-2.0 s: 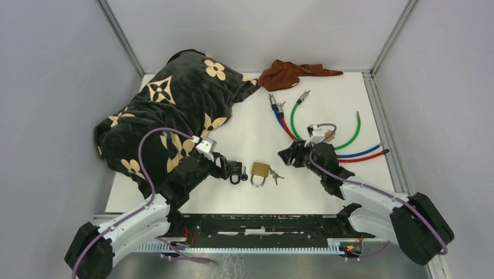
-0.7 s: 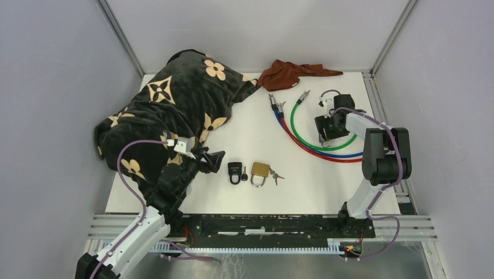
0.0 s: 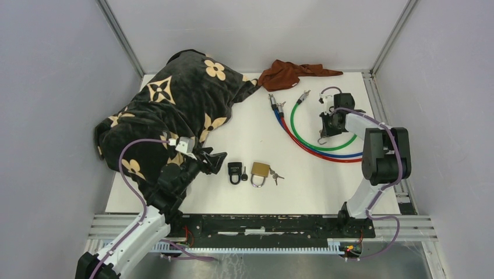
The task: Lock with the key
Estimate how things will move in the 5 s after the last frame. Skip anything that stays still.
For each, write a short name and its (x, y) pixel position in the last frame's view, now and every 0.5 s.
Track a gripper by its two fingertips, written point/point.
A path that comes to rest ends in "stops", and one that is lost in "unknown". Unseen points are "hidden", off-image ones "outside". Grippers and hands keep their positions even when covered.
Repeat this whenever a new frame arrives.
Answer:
small brass padlock: (324, 136) (288, 122) (232, 145) (223, 147) (230, 157) (240, 172) (242, 178) (242, 178) (242, 175) stops
robot's left gripper: (213, 148)/(226, 152) (221, 152)/(232, 159) (222, 151)/(233, 160) (228, 155)/(228, 155) (229, 158)/(229, 158) (241, 177)/(241, 177) stops
robot's right gripper: (326, 134)/(328, 134) (292, 117)/(296, 115) (231, 149)/(235, 145) (223, 149)/(227, 144) (235, 162)/(245, 137) (250, 190)/(247, 164) (243, 183)/(241, 173) (242, 177)/(242, 176) (246, 181)/(246, 162) (244, 181)/(243, 166) (242, 174)/(242, 174)

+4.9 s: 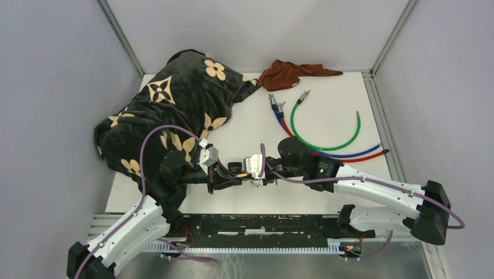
small brass padlock: (242, 176) (251, 161) (249, 167) (248, 168) (247, 166) (247, 169) stops
robot's left gripper: (242, 181)/(242, 181) (240, 172)/(241, 184) (242, 167)/(242, 175) (242, 170)/(242, 170) stops
robot's right gripper: (242, 174)/(242, 174) (253, 161)/(253, 160) (250, 168)/(250, 167) (247, 170)/(247, 169) (245, 169)/(245, 168) (246, 172)/(246, 171) (244, 173)/(244, 173) (242, 169)/(242, 168) (245, 173)/(244, 163) (256, 177)/(256, 163) (251, 172)/(250, 168)

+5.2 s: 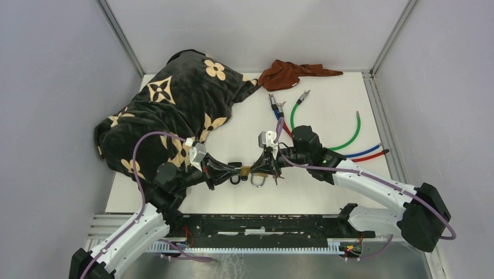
small brass padlock: (243, 170) (239, 166) (239, 180) hidden hidden hidden hidden hidden (239, 206) stops
red cable lock: (320, 155) (320, 155) (320, 155) (320, 155) (320, 155) (320, 155) (320, 155) (320, 155) (320, 155) (321, 152) (306, 148)
robot's left gripper: (239, 169)/(239, 169) (234, 160)/(234, 160) (234, 182)/(234, 182) (229, 186)/(229, 186) (235, 192)/(235, 192) (239, 197)/(239, 200) (239, 195)/(238, 215) (240, 182)/(244, 205) (229, 155)/(244, 172) (229, 157)/(243, 173) (239, 155)/(252, 171)
robot's right gripper: (250, 170)/(250, 170) (269, 168)/(269, 168) (263, 189)/(263, 189) (250, 198)/(250, 198) (250, 194)/(255, 198) (266, 173)/(272, 176) (270, 155)/(281, 153) (285, 135)/(294, 131) (287, 133)/(293, 129) (291, 132)/(291, 132) (290, 104)/(290, 104)

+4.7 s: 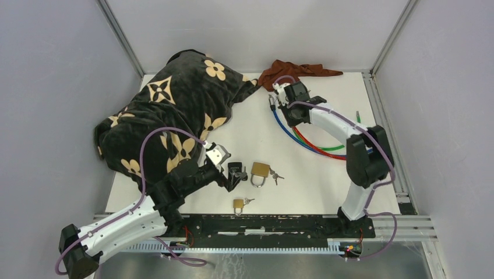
red cable lock: (322, 151) (292, 145) (263, 139) (260, 137) (264, 146) (266, 154) (262, 148) (254, 138) (252, 125) (251, 116) (238, 114)
bunch of silver keys: (276, 176) (276, 176) (276, 176) (276, 176) (276, 176) (276, 176) (273, 180) (263, 190) (249, 197) stops
robot's left gripper: (232, 156)/(246, 172) (248, 146)/(262, 164) (258, 141)/(271, 158) (259, 149)/(260, 151) (260, 159)/(261, 161) (260, 170)/(260, 172) (260, 165)/(261, 171) (245, 163)/(247, 168) (235, 162)/(239, 167) (229, 160)/(236, 169) (228, 159)/(234, 166)
robot's right gripper: (292, 122)/(292, 122) (281, 109)/(281, 109) (265, 117)/(265, 117) (263, 123)/(274, 118) (293, 146)/(303, 122) (289, 145)/(294, 128) (291, 137)/(291, 137) (294, 133)/(294, 133) (291, 116)/(291, 116) (294, 112)/(294, 112) (296, 106)/(296, 106)

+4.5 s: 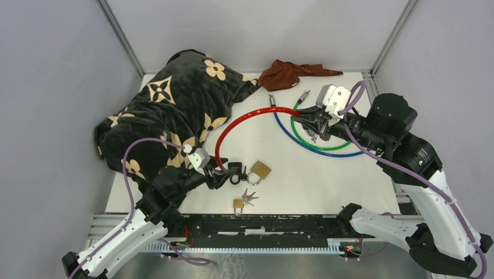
red cable lock: (251, 116) (238, 114) (226, 112) (211, 105) (200, 109) (204, 106) (212, 105) (226, 119) (241, 119) (241, 118) (245, 131)
robot's left gripper: (229, 160)/(236, 169) (228, 159)/(234, 166) (230, 152)/(231, 153) (214, 136)/(215, 137) (223, 147)/(223, 148) (232, 147)/(233, 148) (233, 148)/(234, 149) (232, 153)/(233, 155) (228, 151)/(229, 152) stops
robot's right gripper: (294, 111)/(294, 111) (296, 106)/(296, 106) (273, 129)/(273, 129) (244, 144)/(244, 144) (243, 129)/(243, 129) (251, 120)/(251, 120) (243, 142)/(243, 141) (254, 146)/(258, 135) (257, 151)/(271, 132) (265, 152)/(283, 140) (267, 144)/(282, 126)

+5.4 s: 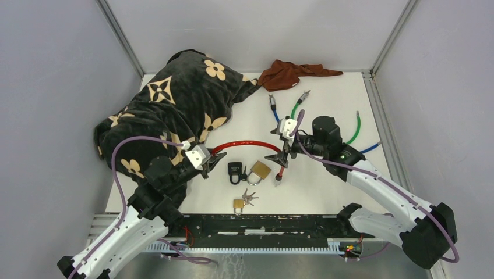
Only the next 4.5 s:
red cable lock: (249, 143) (259, 119) (270, 95) (252, 100) (239, 109) (228, 139) (216, 184) (235, 174) (263, 154) (276, 139)
robot's left gripper: (225, 150)/(227, 151) (223, 137)/(233, 149) (244, 138)/(252, 154) (269, 157)/(273, 172) (272, 164)/(272, 165) (231, 144)/(231, 144) (191, 157)/(191, 157) (206, 123)/(206, 123) (219, 122)/(220, 123) (212, 128)/(213, 128)
robot's right gripper: (265, 156)/(271, 133) (264, 142)/(265, 140) (273, 122)/(275, 121) (256, 127)/(257, 125) (251, 138)/(255, 130) (291, 109)/(313, 94) (276, 113)/(293, 93) (272, 120)/(286, 98) (266, 141)/(275, 120) (280, 146)/(292, 129)

